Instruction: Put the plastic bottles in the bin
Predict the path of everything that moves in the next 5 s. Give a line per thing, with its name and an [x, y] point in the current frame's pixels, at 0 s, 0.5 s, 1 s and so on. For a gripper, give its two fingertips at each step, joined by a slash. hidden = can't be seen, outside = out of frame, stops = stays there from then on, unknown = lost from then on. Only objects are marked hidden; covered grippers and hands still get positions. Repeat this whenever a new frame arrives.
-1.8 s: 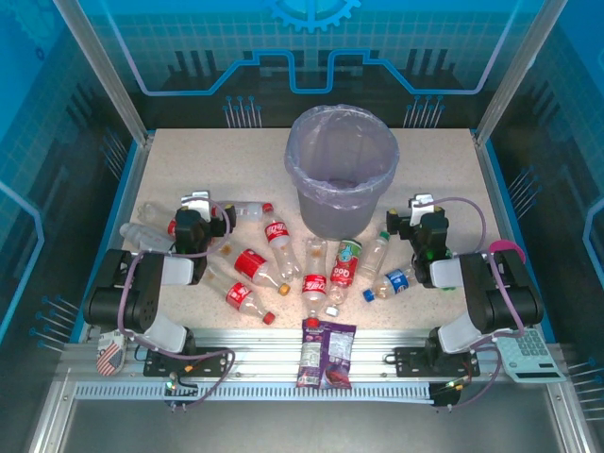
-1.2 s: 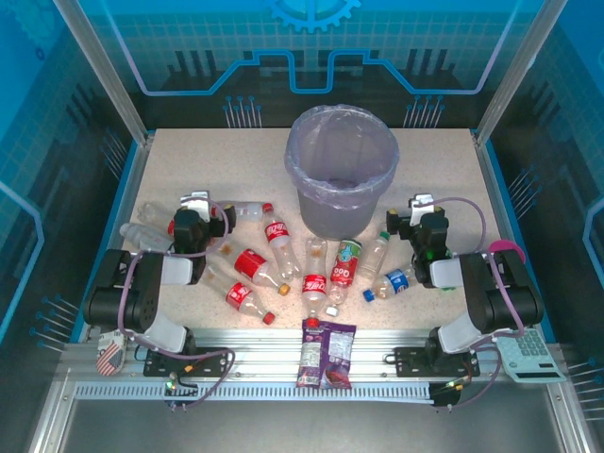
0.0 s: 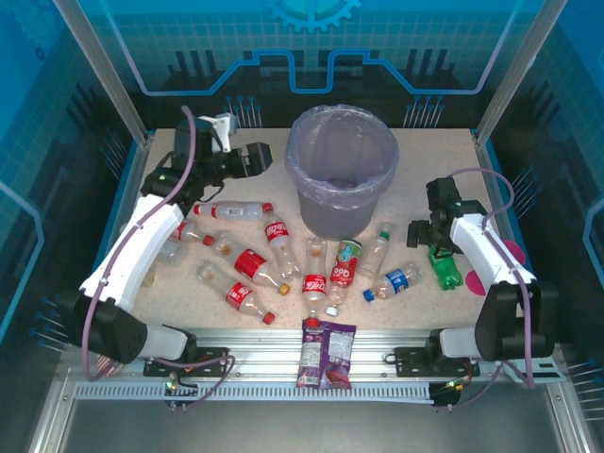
green plastic bottle with yellow cap: [442, 261] [439, 261] [436, 257] [440, 208] [400, 158] [354, 157] [337, 169] hidden hidden hidden hidden
robot's left gripper: [240, 157]/[268, 153] [268, 169]/[295, 166] [270, 171]/[297, 168] [272, 171]/[299, 168] [273, 172]/[299, 169] [276, 171]/[302, 169] [275, 171]/[303, 168] [276, 170]/[304, 167] [278, 169]/[305, 165] [279, 166]/[306, 162] [279, 157]/[307, 155]
robot's right gripper: [417, 242]/[450, 246] [421, 252]/[453, 257] [422, 252]/[442, 255] [426, 203]/[445, 208] [395, 131]/[416, 132] [325, 149]/[343, 146] [319, 174]/[336, 171] [315, 186]/[338, 178] [317, 168]/[346, 158] [374, 153]/[408, 150] [401, 256]/[425, 264]

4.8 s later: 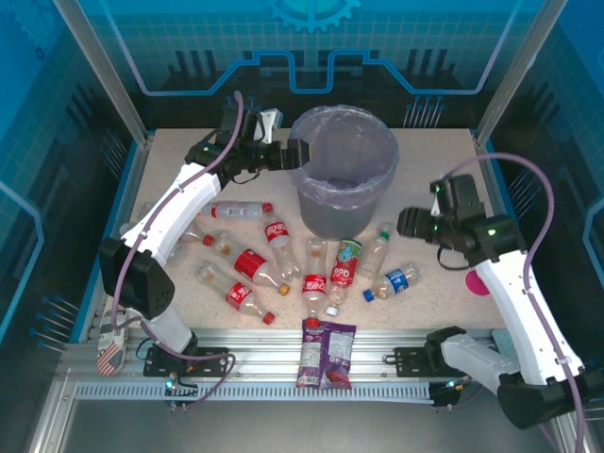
clear bottle with blue label and cap: [394, 282] [394, 282] [393, 281] [397, 280] [415, 247] [452, 176] [410, 113] [343, 124] [330, 158] [332, 176] hidden
robot's right gripper: [405, 222]/[435, 227] [392, 269]/[416, 282] [389, 270]/[410, 285] [394, 268]/[410, 279] [412, 240]/[430, 249] [452, 160]/[473, 166] [403, 100]/[425, 100] [333, 115]/[350, 111] [319, 148]/[334, 144] [321, 175]/[337, 172] [317, 178]/[343, 172]

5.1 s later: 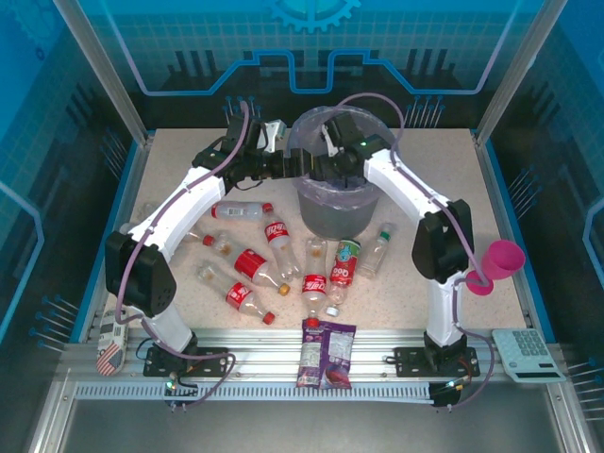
clear bottle with green neck: [376, 251] [376, 251] [376, 251] [375, 251] [374, 251] [379, 251] [400, 237] [422, 191] [404, 167] [365, 167] [327, 167]
robot's right gripper: [316, 173]/[343, 167] [345, 140]/[381, 131] [399, 216]/[431, 222] [367, 244]/[391, 255] [364, 242]/[386, 253] [368, 246]/[384, 254] [383, 243]/[400, 250] [415, 191]/[434, 196] [394, 140]/[413, 142] [336, 148]/[353, 146] [317, 173]/[333, 171]

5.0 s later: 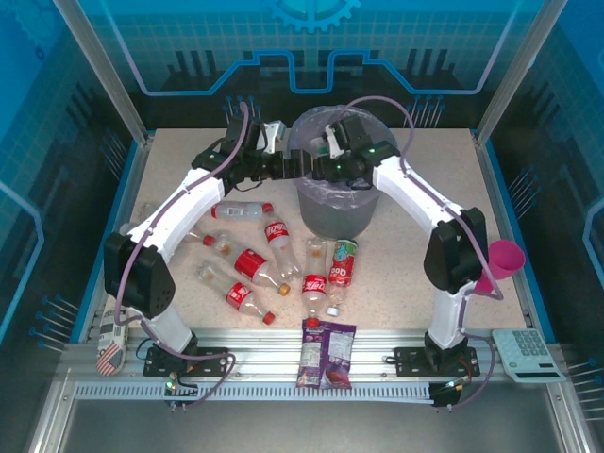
clear bottle with green neck: [327, 167] [326, 173] hidden hidden hidden [335, 193] stops
white-capped bottle with red and green label: [341, 275] [341, 275] [341, 275] [341, 275] [341, 275] [341, 275] [341, 275] [341, 275] [341, 275] [343, 274] [356, 269]
robot's left gripper: [283, 169]/[310, 166] [283, 169]/[310, 166] [283, 169]/[310, 166] [285, 167]/[311, 165] [299, 161]/[323, 161] [286, 169]/[312, 166] stops
robot's right gripper: [317, 173]/[332, 171] [313, 186]/[329, 183] [310, 182]/[335, 176] [313, 173]/[342, 166] [329, 167]/[364, 158] [370, 156]/[410, 148] [385, 237]/[414, 238] [349, 265]/[372, 272] [332, 270]/[355, 277] [334, 272]/[352, 277] [340, 270]/[356, 274]

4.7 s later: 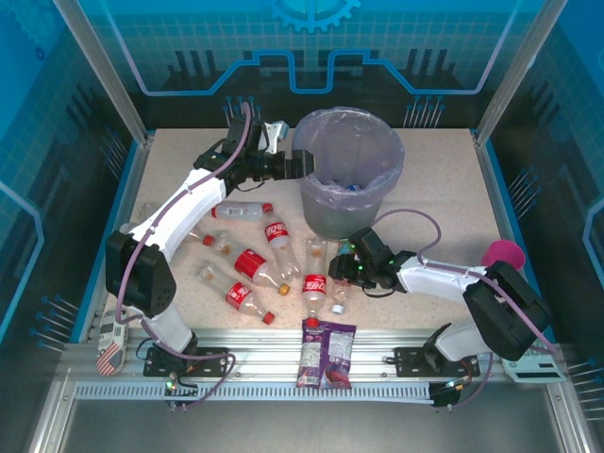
white-capped bottle with red and green label: [343, 274] [364, 266] [417, 204] [406, 167] [353, 146] [339, 158] [336, 177] [338, 181] stops
robot's left gripper: [286, 169]/[312, 166] [286, 169]/[312, 166] [286, 169]/[312, 166] [287, 168]/[313, 166] [287, 168]/[313, 166] [287, 168]/[313, 166] [287, 168]/[313, 166] [287, 168]/[313, 166] [287, 168]/[313, 166] [285, 168]/[313, 166] [273, 151]/[303, 155]
robot's right gripper: [333, 271]/[350, 276] [355, 263]/[371, 267] [419, 215]/[438, 222] [412, 128]/[432, 130] [335, 137]/[352, 135] [326, 166]/[343, 165] [323, 177]/[345, 174] [322, 178]/[348, 174] [331, 153]/[364, 146] [392, 152]/[425, 153] [379, 164]/[401, 166]

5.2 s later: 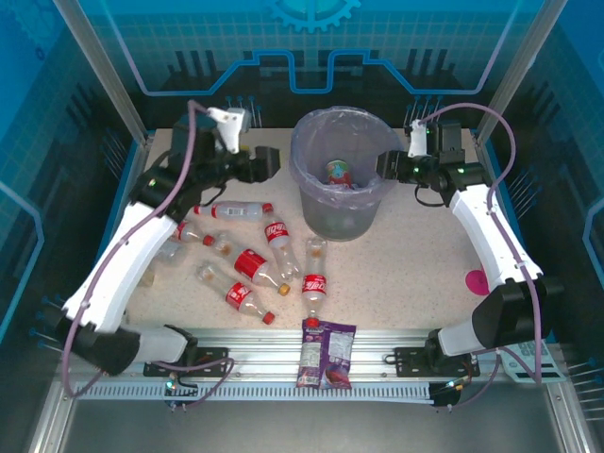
Coca-Cola bottle with red cap: [314, 280] [314, 280] [314, 280] [315, 280] [317, 279] [311, 270] [264, 221] [282, 115] [339, 112] [344, 150] [344, 156]
robot's left gripper: [250, 151]/[278, 155] [257, 247]/[278, 246] [292, 277]/[315, 277] [301, 285]/[328, 286] [306, 286]/[326, 288] [299, 276]/[319, 279] [242, 241]/[259, 240] [281, 112]/[298, 113] [331, 123]/[344, 127] [336, 158]/[348, 162] [334, 162]/[354, 170]

